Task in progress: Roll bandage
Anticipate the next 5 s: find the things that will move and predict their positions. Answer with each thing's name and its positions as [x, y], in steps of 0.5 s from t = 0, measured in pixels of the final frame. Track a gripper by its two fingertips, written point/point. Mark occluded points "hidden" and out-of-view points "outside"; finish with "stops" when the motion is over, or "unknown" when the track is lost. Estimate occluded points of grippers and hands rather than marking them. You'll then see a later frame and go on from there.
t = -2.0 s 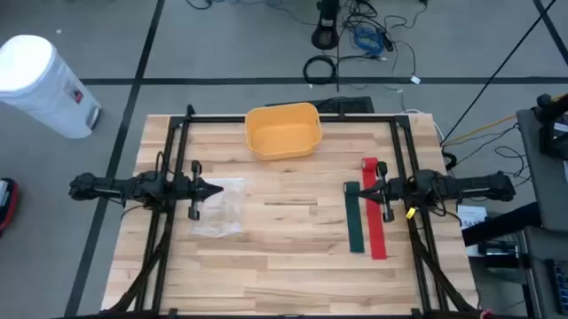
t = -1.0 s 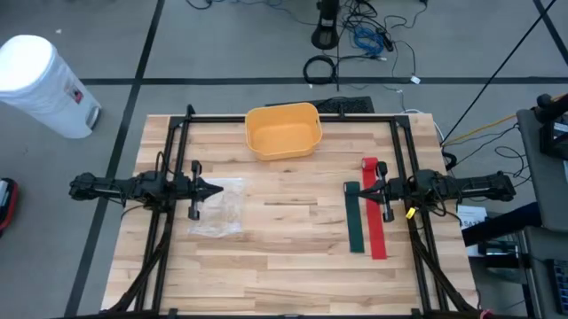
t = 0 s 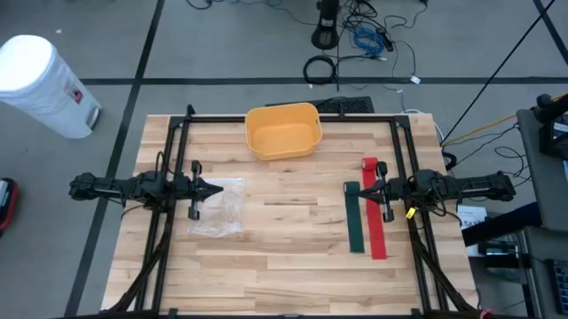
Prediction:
robot's right gripper: [356, 194]/[356, 194] [356, 194]/[356, 194] [356, 194]/[356, 194] [356, 194]/[356, 194] [356, 194]/[356, 194] [356, 194]/[356, 194] [356, 194]/[356, 194] [356, 194]/[356, 194] [356, 194]/[356, 194] [362, 182]/[362, 182] [383, 158]/[383, 158]

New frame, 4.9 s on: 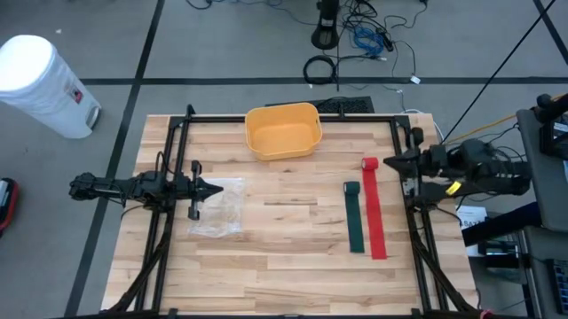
robot's left gripper: [224, 190]/[224, 190] [224, 190]/[224, 190] [224, 190]/[224, 190] [224, 187]/[224, 187] [214, 173]/[214, 173] [244, 171]/[244, 173] [277, 181]/[277, 186] [282, 181]/[283, 186] stops
robot's right gripper: [381, 161]/[381, 161] [380, 157]/[380, 157] [367, 165]/[367, 165] [355, 175]/[355, 175] [349, 182]/[349, 182] [350, 182]/[350, 182] [351, 186]/[351, 186] [348, 186]/[349, 181] [350, 186]/[352, 179] [352, 184]/[354, 177] [354, 181]/[356, 174]

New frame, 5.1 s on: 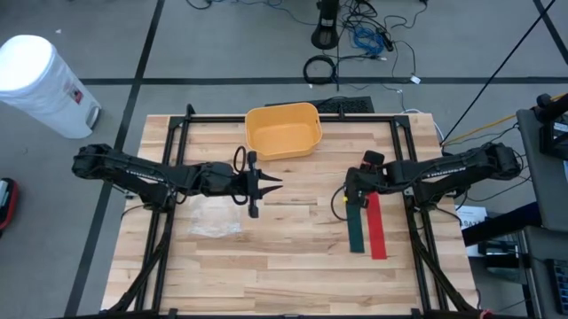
dark green bandage: [354, 217] [354, 217] [353, 217] [348, 216] [343, 214] [340, 212] [338, 211] [337, 212] [336, 213] stops
robot's right gripper: [354, 180]/[356, 173] [373, 185]/[378, 179] [369, 188]/[373, 182] [355, 190]/[358, 184] [343, 191]/[345, 184] [338, 189]/[338, 182] [339, 188]/[338, 181] [334, 188]/[332, 181] [327, 194]/[325, 184] [328, 193]/[325, 183] [322, 193]/[319, 184]

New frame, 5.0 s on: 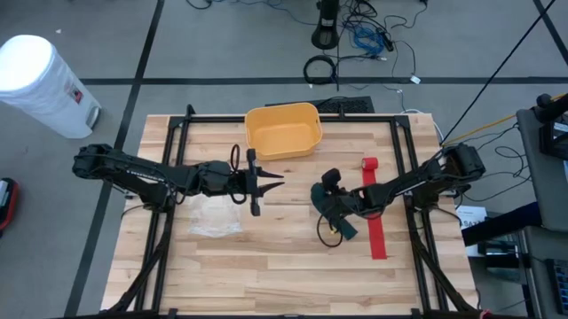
robot's right gripper: [322, 193]/[319, 184] [320, 190]/[319, 185] [318, 192]/[317, 187] [317, 195]/[316, 191] [313, 196]/[312, 190] [304, 197]/[302, 190] [308, 198]/[304, 192] [308, 197]/[304, 191] [308, 196]/[307, 189] [310, 195]/[311, 189] [311, 193]/[312, 189]

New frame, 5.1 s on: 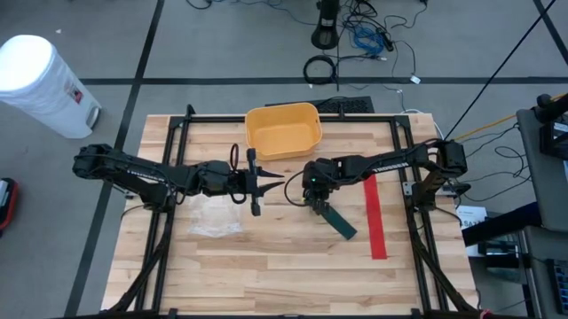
dark green bandage: [330, 215] [330, 215] [310, 210] [320, 203] [326, 205] [324, 202] [318, 200] stops
robot's left gripper: [284, 177]/[285, 183] [284, 177]/[285, 182] [273, 177]/[274, 182] [269, 196]/[269, 203] [292, 212]/[292, 220] [304, 195]/[308, 213] [303, 186]/[308, 205] [304, 190]/[308, 203] [300, 187]/[306, 204] [298, 182]/[305, 199] [300, 187]/[304, 196]
robot's right gripper: [311, 192]/[312, 189] [311, 193]/[311, 193] [301, 195]/[301, 194] [322, 188]/[322, 187] [329, 184]/[329, 183] [326, 185]/[325, 184] [319, 184]/[319, 182] stops

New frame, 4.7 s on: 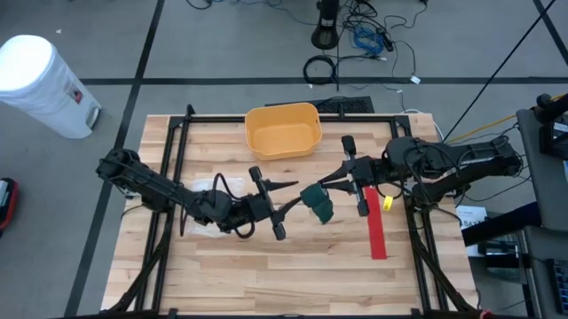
dark green bandage: [317, 201] [314, 203] [312, 204] [311, 207] [312, 222] [311, 227] [309, 232] [308, 231] [308, 225] stops
robot's left gripper: [299, 183]/[304, 196] [301, 188]/[305, 198] [302, 187]/[304, 192] [304, 193]/[305, 196] [308, 209]/[309, 213] [308, 216]/[308, 219] [308, 223]/[308, 226] [304, 213]/[305, 216] [305, 210]/[305, 214] stops
robot's right gripper: [318, 185]/[318, 183] [314, 186]/[314, 185] [314, 186]/[314, 185] [323, 190]/[322, 181] [326, 220]/[325, 209] [321, 216]/[321, 205] [320, 222]/[320, 207] [319, 222]/[318, 206] [318, 217]/[317, 202] [318, 216]/[317, 202] [313, 214]/[312, 203]

